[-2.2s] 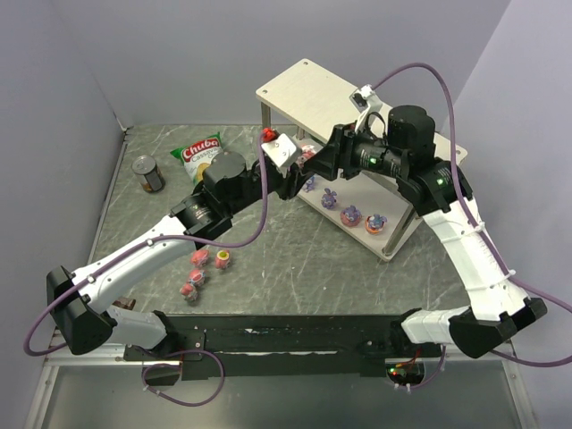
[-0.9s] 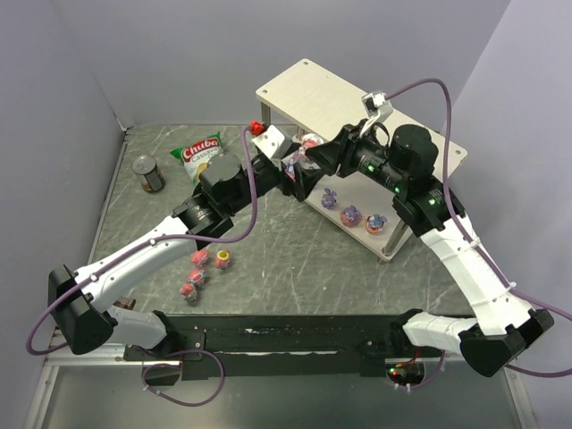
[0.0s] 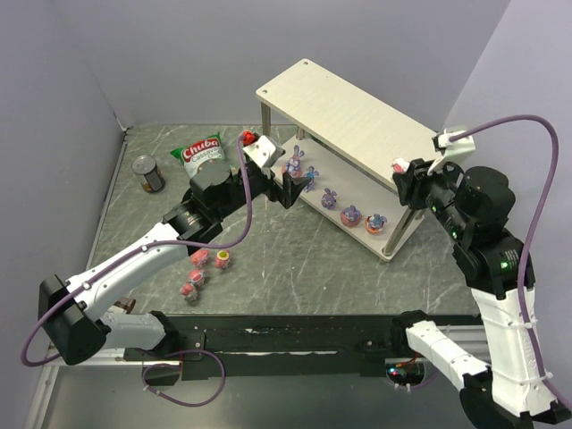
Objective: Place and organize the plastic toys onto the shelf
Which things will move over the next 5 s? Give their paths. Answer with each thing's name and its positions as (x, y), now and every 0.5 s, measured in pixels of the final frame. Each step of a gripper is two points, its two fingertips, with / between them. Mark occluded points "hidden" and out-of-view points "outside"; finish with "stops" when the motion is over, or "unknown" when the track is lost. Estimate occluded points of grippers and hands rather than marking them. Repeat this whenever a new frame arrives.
robot's left gripper: (285, 152)/(310, 177) (286, 153)/(310, 178) (289, 156)/(312, 181) (288, 155)/(311, 180) (288, 155)/(310, 180) (288, 155)/(310, 179) (281, 145)/(307, 167) (218, 146)/(249, 146) (160, 184)/(187, 168) stops
robot's right gripper: (395, 172)/(410, 169) (403, 168)/(418, 164) (399, 170)/(411, 164) (399, 170)/(411, 163) (399, 170)/(414, 162) (393, 171)/(425, 155) (388, 148)/(421, 127) (284, 175)/(302, 146) (225, 260)/(229, 232) (223, 268)/(222, 241) (223, 261)/(224, 248)

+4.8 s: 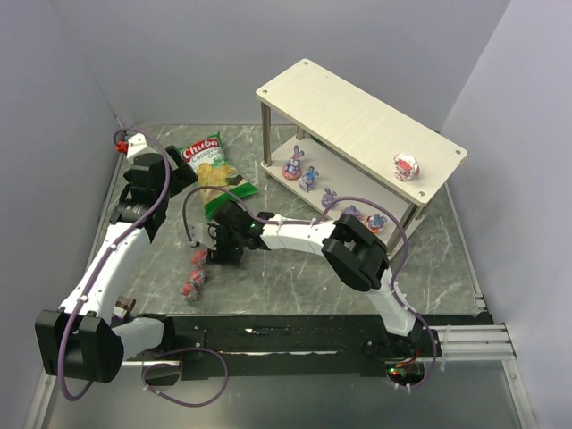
robot's left gripper: (162, 183)/(189, 168) (166, 183)/(193, 168) (169, 181)/(195, 166) (169, 181)/(196, 167) (170, 181)/(196, 167) (170, 182)/(197, 168) (170, 182)/(197, 168) (171, 180)/(198, 167) (176, 183)/(203, 170) (187, 185)/(213, 174) (191, 186)/(217, 176)
robot's right gripper: (222, 264)/(222, 246) (228, 253)/(233, 240) (244, 249)/(256, 238) (247, 261)/(263, 240) (255, 247)/(264, 224) (250, 247)/(254, 224) (247, 252)/(249, 234) (246, 240)/(250, 229) (262, 173)/(271, 160) (340, 149)/(354, 139) (358, 153)/(373, 145)

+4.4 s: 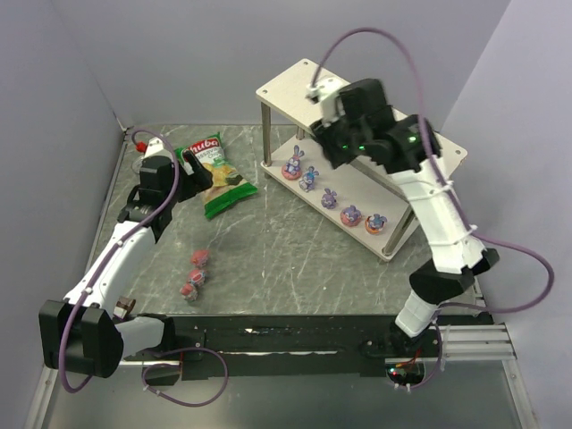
robot's left gripper: (184, 185)/(210, 174) (190, 186)/(216, 176) (192, 187)/(218, 176) (193, 187)/(219, 177) (193, 187)/(219, 177) (193, 187)/(219, 177) (186, 189)/(213, 178) (146, 211)/(171, 190) (116, 211)/(141, 185) (128, 202)/(158, 182) (131, 198)/(161, 179)
robot's right gripper: (325, 155)/(338, 144) (357, 154)/(372, 146) (365, 152)/(380, 145) (367, 156)/(382, 148) (363, 157)/(388, 144) (360, 151)/(393, 134) (301, 155)/(330, 124) (210, 253)/(216, 223) (197, 289)/(195, 266) (196, 290)/(191, 268) (197, 280)/(195, 266)

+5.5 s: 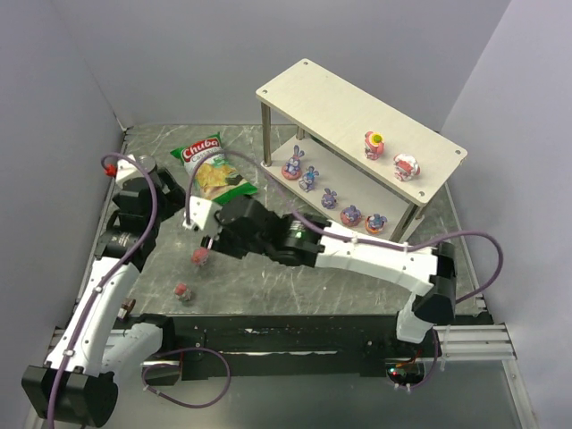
pink toy with blue accents: (212, 242) hidden hidden hidden hidden hidden hidden hidden hidden (345, 128) hidden
robot's left gripper: (153, 206)/(182, 190) (170, 209)/(197, 196) (189, 205)/(214, 197) (194, 201)/(219, 195) (194, 201)/(219, 195) (194, 202)/(219, 196) (194, 202)/(219, 196) (194, 202)/(219, 196) (194, 202)/(219, 196) (193, 201)/(218, 196) (184, 218)/(209, 206)
robot's right gripper: (221, 241)/(227, 224) (288, 149)/(303, 138) (332, 131)/(348, 123) (341, 128)/(357, 119) (336, 131)/(351, 122) (335, 132)/(350, 122) (336, 132)/(350, 122) (338, 130)/(355, 120) (333, 133)/(353, 121) (328, 131)/(358, 112) (313, 124)/(345, 101)

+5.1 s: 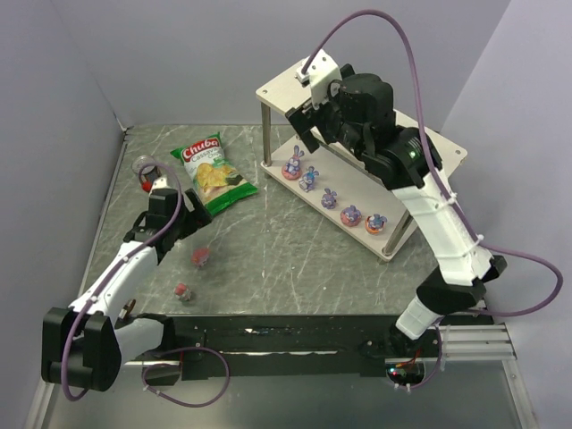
round pink toy: (200, 257) (200, 257) (204, 257) (226, 256) (255, 256) (259, 255) (258, 254) hidden hidden hidden hidden
robot's left gripper: (184, 229)/(209, 215) (189, 262)/(212, 243) (197, 261)/(212, 249) (223, 259)/(237, 252) (247, 255)/(264, 256) (242, 254)/(264, 256) (218, 221)/(245, 223) (168, 226)/(198, 212) (166, 228)/(196, 214) (167, 228)/(198, 214) (172, 230)/(202, 217)
robot's right gripper: (304, 124)/(337, 97) (283, 145)/(312, 115) (291, 156)/(319, 125) (292, 168)/(320, 138) (266, 219)/(283, 183) (268, 219)/(285, 185) (261, 234)/(278, 204) (252, 265)/(264, 241) (250, 262)/(259, 246) (251, 257)/(258, 246) (263, 177)/(272, 165)

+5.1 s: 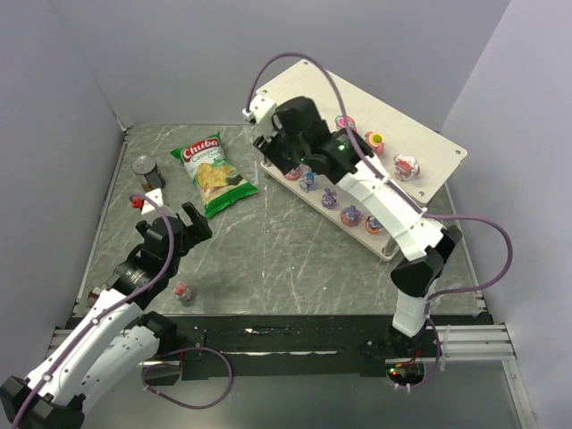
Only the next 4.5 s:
robot's left gripper: (174, 230)/(204, 218) (179, 231)/(208, 220) (181, 231)/(211, 221) (182, 232)/(212, 222) (182, 232)/(212, 222) (182, 232)/(212, 222) (182, 233)/(212, 222) (183, 234)/(212, 223) (183, 234)/(213, 223) (188, 229)/(216, 220)
robot's right gripper: (274, 160)/(284, 147) (300, 134)/(309, 119) (313, 124)/(322, 109) (310, 128)/(318, 113) (311, 128)/(319, 113) (311, 128)/(319, 113) (310, 129)/(318, 113) (310, 130)/(321, 111) (312, 125)/(324, 107) (308, 125)/(323, 104)

